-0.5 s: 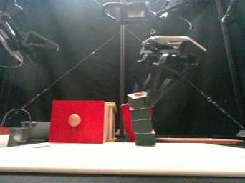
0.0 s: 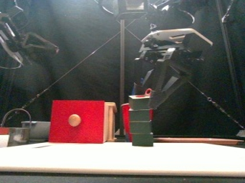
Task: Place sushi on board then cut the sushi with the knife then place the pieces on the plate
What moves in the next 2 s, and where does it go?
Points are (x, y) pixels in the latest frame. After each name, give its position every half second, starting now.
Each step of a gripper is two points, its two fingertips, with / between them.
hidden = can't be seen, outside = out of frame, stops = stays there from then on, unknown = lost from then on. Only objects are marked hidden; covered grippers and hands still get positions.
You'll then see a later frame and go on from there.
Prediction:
toy sushi roll: (141, 121) (136, 137) stops
right gripper: (137, 96)/(153, 109) (141, 94)/(162, 104) (144, 84)/(146, 86) (152, 85)/(155, 88) (158, 86)/(163, 90)

